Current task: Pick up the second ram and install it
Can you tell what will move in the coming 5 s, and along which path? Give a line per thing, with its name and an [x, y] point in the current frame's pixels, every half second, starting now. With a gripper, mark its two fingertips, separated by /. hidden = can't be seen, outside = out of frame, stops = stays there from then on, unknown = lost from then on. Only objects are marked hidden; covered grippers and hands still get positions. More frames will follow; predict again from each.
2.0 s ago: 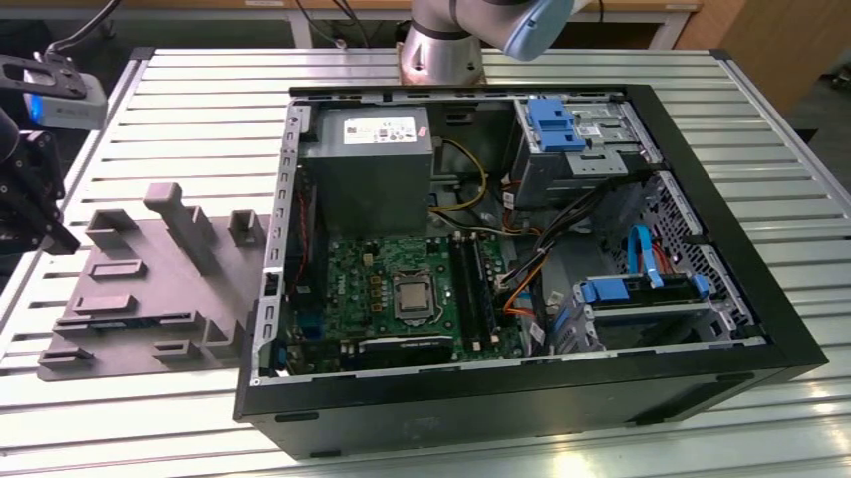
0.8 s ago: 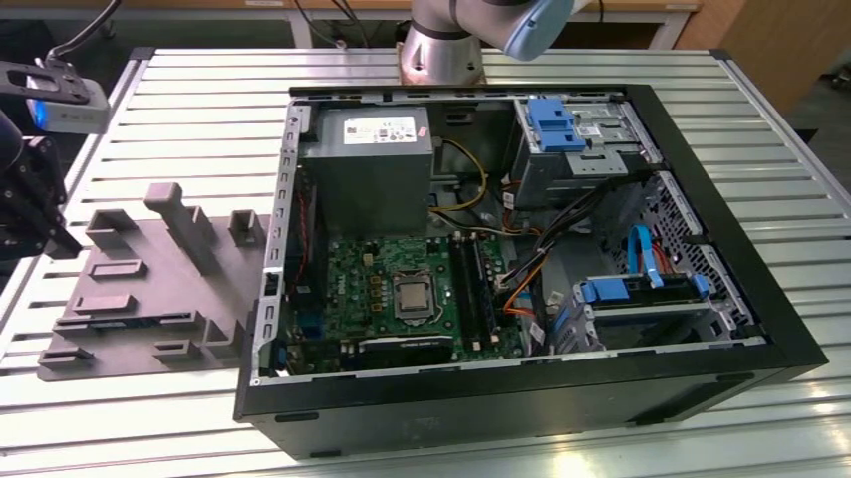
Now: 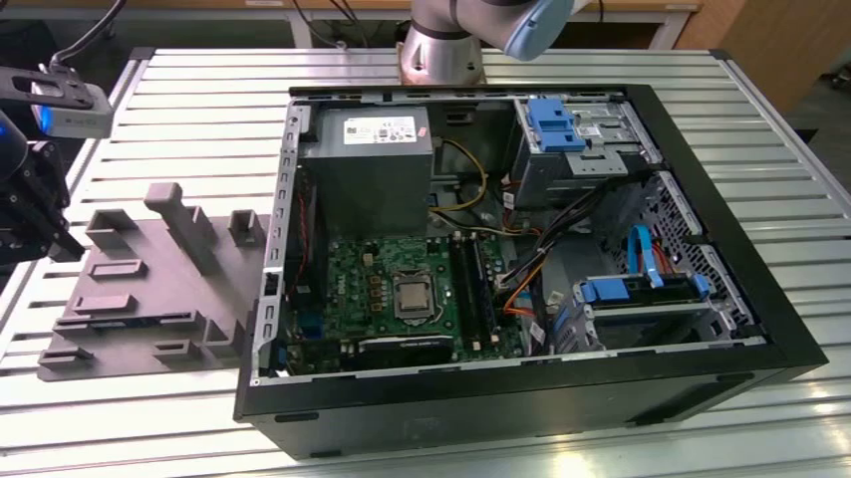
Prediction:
gripper: [73, 258]/[73, 259] [74, 259]/[74, 259] [75, 260]/[75, 260] [77, 261]/[76, 262] [79, 264]/[78, 265] [81, 267]/[80, 267] [81, 269]/[81, 269] [82, 272]/[82, 273] [82, 276]/[82, 276] [83, 280]/[83, 280] [84, 285]/[84, 286]

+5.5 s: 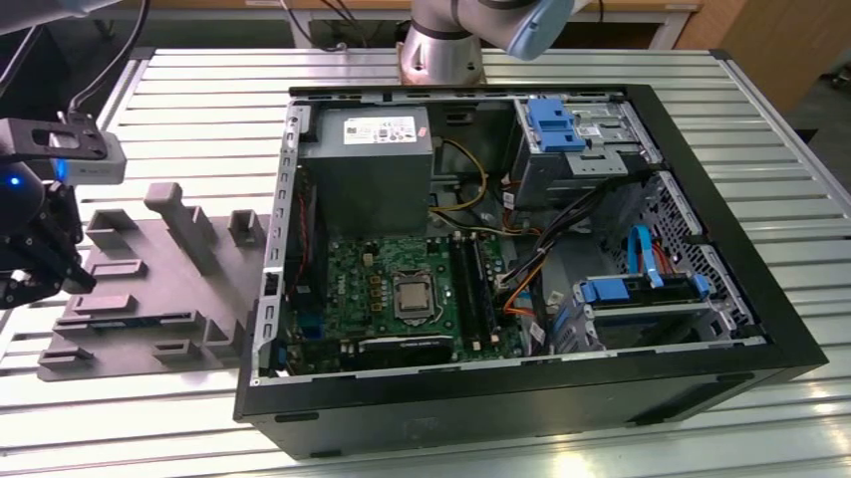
gripper: [85, 290]/[85, 291] [87, 295]/[87, 296] [89, 298]/[89, 298] [90, 298]/[89, 299] [90, 299]/[90, 299] [92, 301]/[92, 301] [94, 303]/[94, 303] stops

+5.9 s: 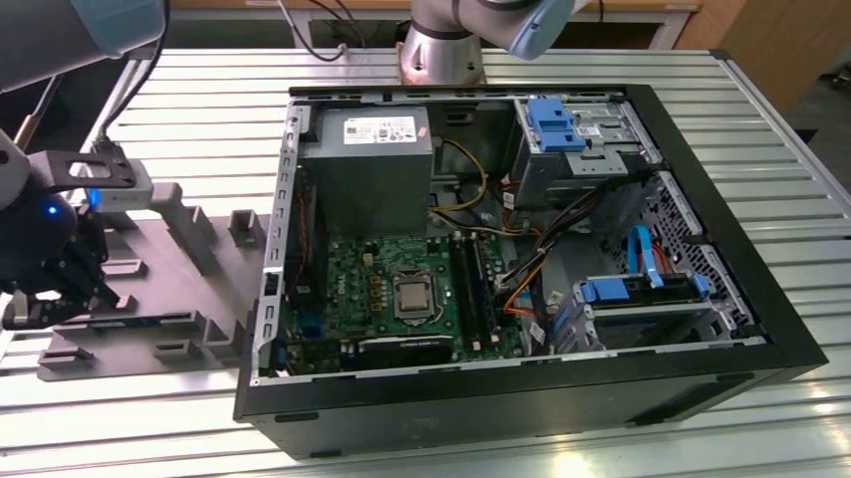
gripper: [108, 306]/[108, 307] [113, 306]/[112, 307] [115, 308]/[114, 309] [111, 309]/[111, 310] [110, 311]/[110, 312] [111, 313]/[111, 313] [110, 313]/[110, 314] [110, 313]/[110, 314] [110, 313]/[110, 314] [112, 308]/[108, 319] [114, 302]/[106, 325]

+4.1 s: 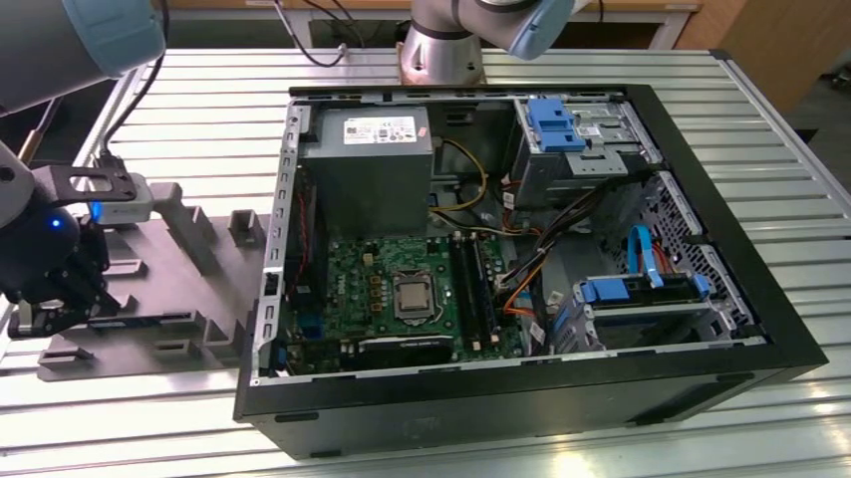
gripper: [110, 313]/[110, 314] [112, 308]/[108, 320] [114, 302]/[106, 326] [116, 305]/[108, 328] [117, 307]/[110, 330] stops

